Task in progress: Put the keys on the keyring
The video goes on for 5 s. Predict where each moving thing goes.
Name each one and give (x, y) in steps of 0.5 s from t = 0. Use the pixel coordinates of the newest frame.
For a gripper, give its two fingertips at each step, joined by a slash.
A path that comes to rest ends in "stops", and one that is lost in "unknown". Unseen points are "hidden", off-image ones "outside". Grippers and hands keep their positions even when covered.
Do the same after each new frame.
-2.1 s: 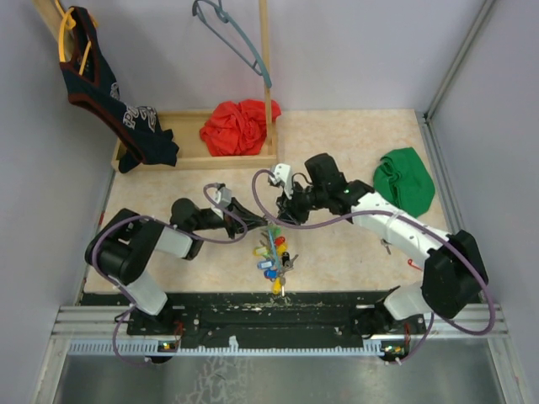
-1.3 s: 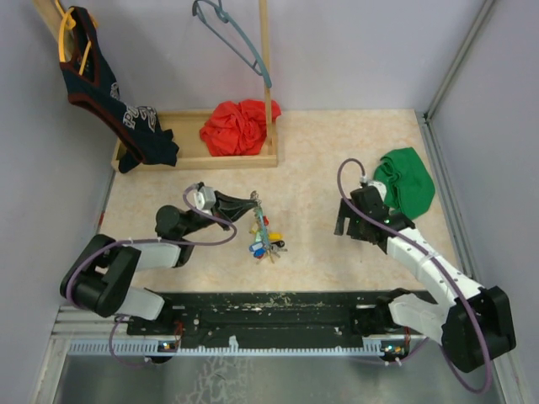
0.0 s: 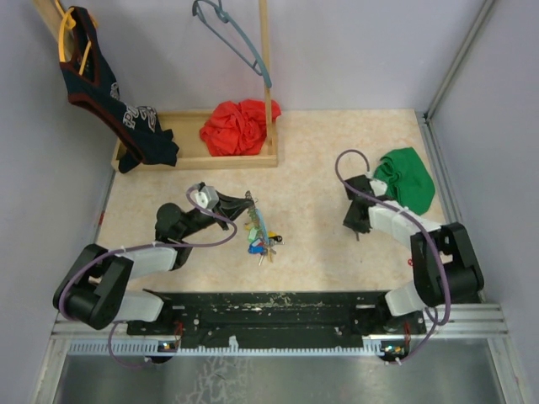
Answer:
key with black tag: (356, 232) (338, 228) (337, 228) (335, 228) (334, 228) (334, 228) (336, 227) (338, 226) hidden hidden hidden
robot's right gripper: (351, 226)/(356, 228) (315, 213)/(333, 213) (322, 225)/(331, 224) (325, 225)/(330, 224) (326, 223)/(334, 222) (326, 221)/(336, 221) (328, 221)/(333, 221) (330, 222)/(331, 222) (314, 222)/(315, 222) (313, 233)/(315, 233) (308, 227)/(317, 225)

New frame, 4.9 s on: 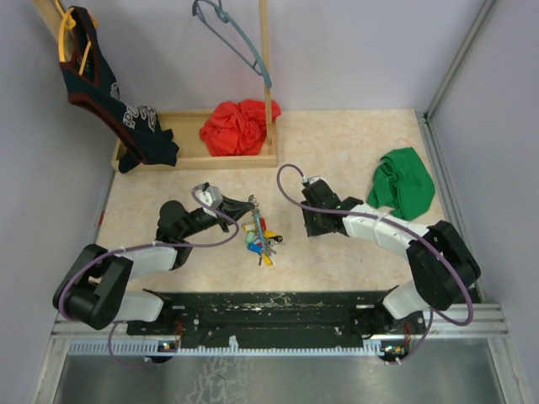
keyring with colourful tagged keys: (263, 234) (263, 234) (263, 234) (263, 234) (263, 234) (263, 234) (264, 235) (264, 242) stops
key with black tag: hidden (311, 230) (311, 230) (310, 229) (310, 226) (311, 204) (297, 196) (278, 212) (271, 217) (266, 218) (263, 218)
robot's left gripper: (254, 204)/(254, 204) (254, 204)/(254, 204) (254, 205)/(254, 205) (254, 205)/(254, 205) (254, 204)/(254, 204) (255, 205)/(255, 205) (259, 206)/(259, 206) (258, 215)/(258, 215) (254, 220)/(254, 220) (253, 218)/(253, 218) (253, 214)/(253, 214)
robot's right gripper: (309, 231)/(319, 228) (309, 231)/(319, 229) (313, 233)/(319, 233) (314, 234)/(317, 234) (314, 233)/(315, 233) (310, 198)/(311, 197) (294, 191)/(295, 190) (277, 214)/(278, 213) (269, 213)/(269, 212) (266, 214)/(266, 213) (262, 213)/(262, 212)

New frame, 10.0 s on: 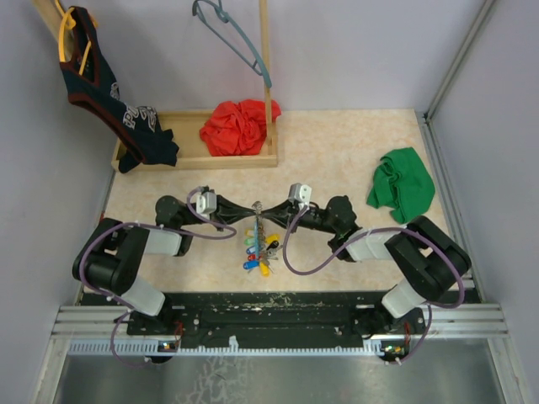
key with black tag: (262, 218) (261, 217) (263, 220) (286, 235) (306, 246) (303, 229) stops
robot's right gripper: (260, 213)/(260, 212) (259, 211)/(260, 210) (261, 216)/(261, 215) (279, 214)/(279, 213) (307, 245)/(308, 244) (303, 227)/(304, 227) (293, 221)/(301, 217) (263, 217)/(265, 210) (256, 214)/(256, 211) (256, 213)/(256, 212) (259, 208)/(259, 207)

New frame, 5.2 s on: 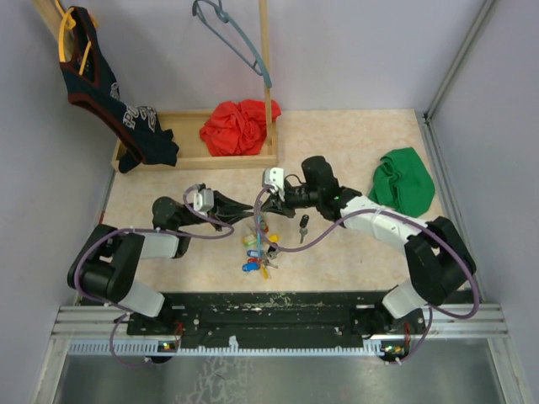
keyring with colourful tagged keys: (259, 244) (260, 244) (261, 241) (262, 239) (262, 238) (262, 239) (261, 240) (261, 239) (261, 237) stops
robot's right gripper: (260, 209)/(260, 208) (260, 210)/(260, 209) (258, 206)/(258, 205) (257, 205)/(257, 204) (256, 206)/(256, 205) (256, 205)/(256, 202) (275, 204)/(281, 195) (292, 221)/(300, 214) (270, 210)/(277, 201) (258, 201)/(263, 192) (256, 201)/(260, 195)

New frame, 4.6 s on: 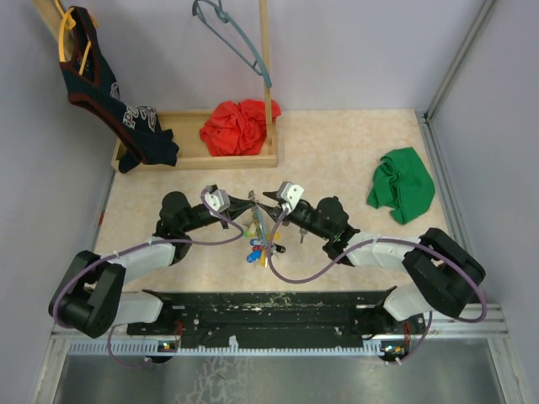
robot's left gripper: (255, 203)/(255, 203) (256, 204)/(256, 204) (257, 203)/(257, 203) (253, 202)/(257, 209) (253, 202)/(256, 209) (255, 204)/(255, 204) (256, 198)/(256, 198) (238, 189)/(246, 195) (249, 196)/(255, 208) (255, 199)/(257, 209) (258, 206)/(258, 211)
robot's right gripper: (257, 202)/(262, 193) (257, 200)/(259, 195) (257, 195)/(258, 194) (259, 195)/(259, 194) (258, 201)/(258, 200) (257, 201)/(257, 200) (258, 200)/(259, 199) (261, 197)/(262, 196) (265, 195)/(265, 194) (261, 203)/(261, 202) (260, 205)/(260, 204)

